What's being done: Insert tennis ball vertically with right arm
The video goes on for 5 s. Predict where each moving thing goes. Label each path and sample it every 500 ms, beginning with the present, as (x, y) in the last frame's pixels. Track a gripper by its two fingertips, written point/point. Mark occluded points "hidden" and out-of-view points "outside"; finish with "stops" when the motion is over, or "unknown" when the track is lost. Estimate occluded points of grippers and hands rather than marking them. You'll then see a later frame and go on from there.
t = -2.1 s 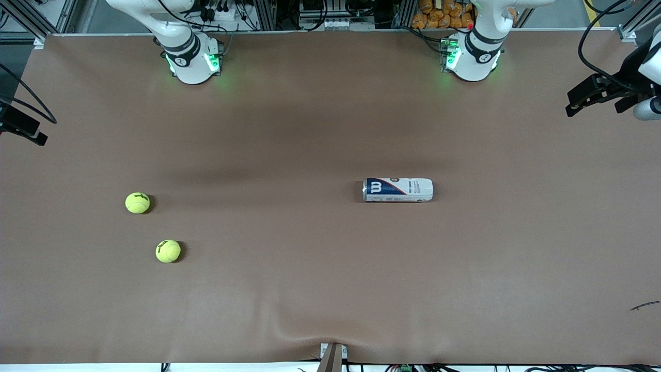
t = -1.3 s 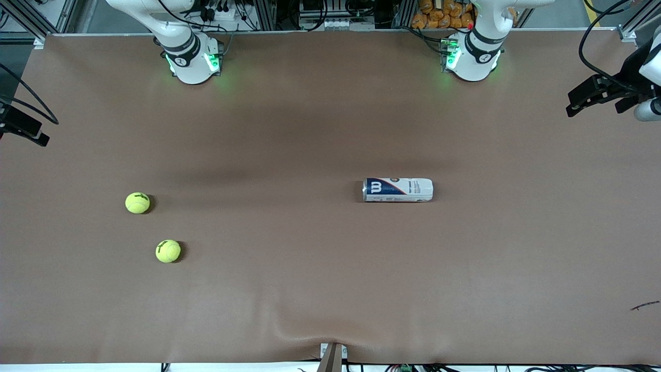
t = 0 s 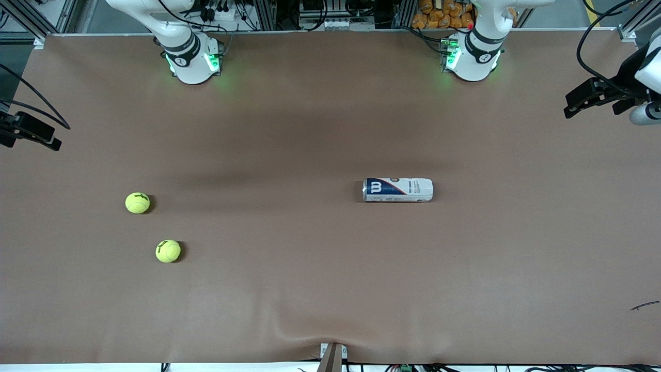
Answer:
robot's left gripper: (567, 115)/(612, 110) (565, 116)/(609, 112) (547, 120)/(592, 119) (479, 132)/(520, 140) (435, 152)/(465, 169) (421, 165)/(443, 186) (410, 170)/(426, 194) (407, 175)/(419, 200) (404, 174)/(412, 200) (398, 171)/(405, 197) (400, 173)/(405, 199)
robot's right gripper: (17, 144)/(59, 147) (19, 146)/(61, 149) (37, 150)/(77, 152) (42, 154)/(83, 157) (44, 168)/(83, 172) (67, 207)/(103, 210) (96, 225)/(131, 227) (130, 225)/(162, 229) (138, 228)/(167, 233) (129, 230)/(158, 236) (123, 231)/(152, 238)

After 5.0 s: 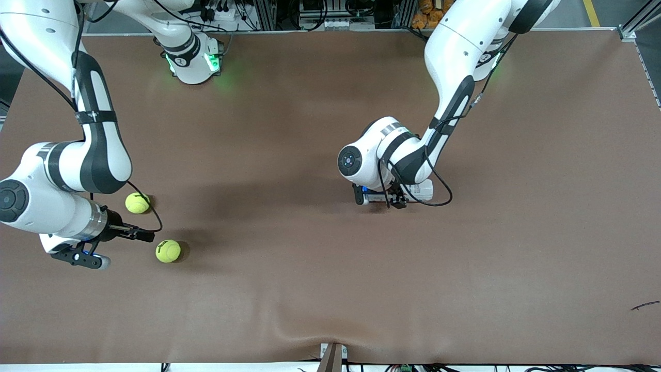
white and blue tennis ball can: (398, 190) (398, 190) (398, 190) (398, 190) (398, 190) (383, 195) (348, 209) (325, 221) (308, 225) stops
yellow tennis ball: (168, 251) (168, 251) (168, 251) (168, 251) (168, 251) (168, 251) (168, 251) (165, 251) (158, 248) (152, 232) (165, 216)
robot's left gripper: (400, 173)/(405, 199) (404, 176)/(409, 202) (404, 176)/(409, 202) (405, 177)/(409, 201) (406, 180)/(409, 199) (393, 183)/(397, 202) (354, 201)/(362, 221) (329, 218)/(340, 238) (313, 224)/(327, 243) (302, 225)/(318, 242) (298, 222)/(315, 237)
robot's right gripper: (123, 231)/(152, 238) (138, 241)/(164, 250) (155, 248)/(179, 258) (158, 247)/(181, 257) (159, 244)/(182, 254) (157, 247)/(181, 257) (160, 249)/(179, 257) (158, 252)/(175, 259) (151, 247)/(168, 254) (146, 228)/(163, 237) (160, 212)/(175, 224)

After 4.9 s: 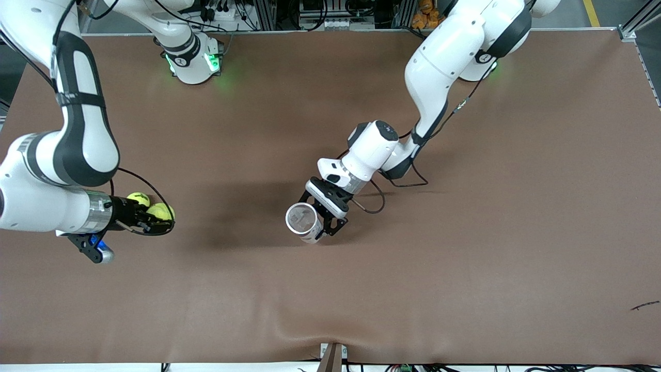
yellow tennis ball: (160, 216) (191, 215) (222, 213) (277, 206) (296, 203) (300, 203) (303, 208) (305, 213) (306, 217) stops
robot's right gripper: (158, 212)/(173, 224) (175, 211)/(190, 224) (213, 208)/(226, 224) (276, 202)/(288, 219) (292, 198)/(306, 213) (293, 197)/(308, 214) (289, 197)/(309, 218) (198, 214)/(216, 238) (125, 203)/(148, 218) (126, 199)/(148, 212) (126, 195)/(147, 207)

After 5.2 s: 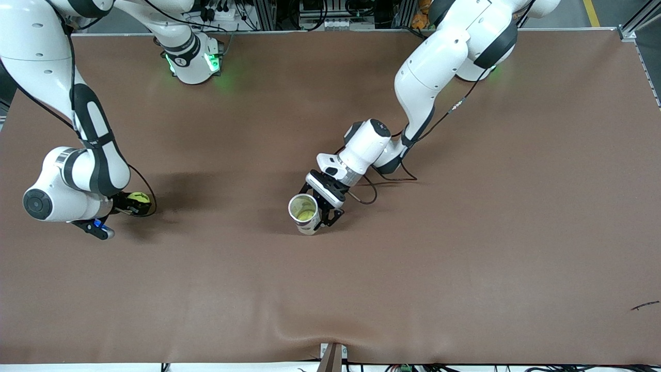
yellow tennis ball: (137, 203) (132, 202) (161, 201) (227, 203) (272, 208) (301, 211) (300, 208) (305, 214) stops
robot's left gripper: (298, 214)/(314, 230) (297, 215)/(314, 230) (297, 215)/(314, 230) (297, 215)/(314, 230) (297, 215)/(314, 230) (297, 215)/(314, 230) (296, 214)/(312, 229) (297, 216)/(314, 231) (297, 214)/(315, 231) (297, 212)/(318, 231) (312, 206)/(332, 224)
robot's right gripper: (131, 196)/(148, 205) (127, 196)/(143, 204) (157, 192)/(173, 204) (225, 190)/(237, 208) (290, 204)/(298, 225) (303, 202)/(311, 222) (296, 193)/(308, 219) (283, 188)/(297, 216) (220, 188)/(243, 210) (174, 193)/(207, 204) (148, 183)/(181, 187)

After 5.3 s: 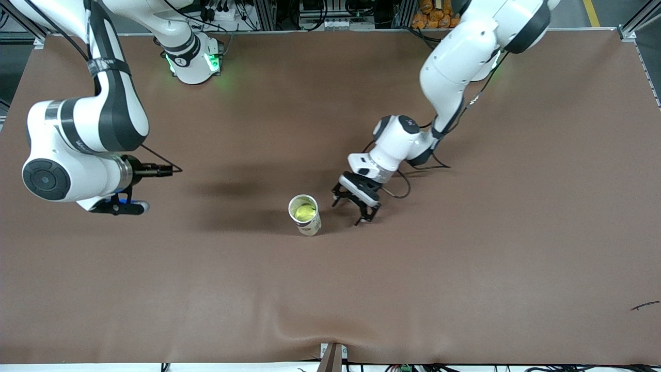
robot's left gripper: (333, 207)/(354, 224) (367, 227)/(391, 243) (394, 253)/(420, 269) (420, 259)/(447, 273) (439, 243)/(468, 258) (480, 226)/(513, 239) (583, 176)/(627, 183) (591, 127)/(635, 133) (574, 106)/(621, 112) (570, 101)/(616, 105) (557, 103)/(602, 108)
robot's right gripper: (135, 167)/(168, 168) (109, 137)/(141, 139) (104, 141)/(136, 142) (68, 186)/(103, 189) (36, 162)/(75, 167) (25, 132)/(64, 138) (4, 121)/(42, 126) (19, 126)/(63, 125) (13, 130)/(58, 129) (20, 132)/(63, 131) (25, 126)/(67, 126)

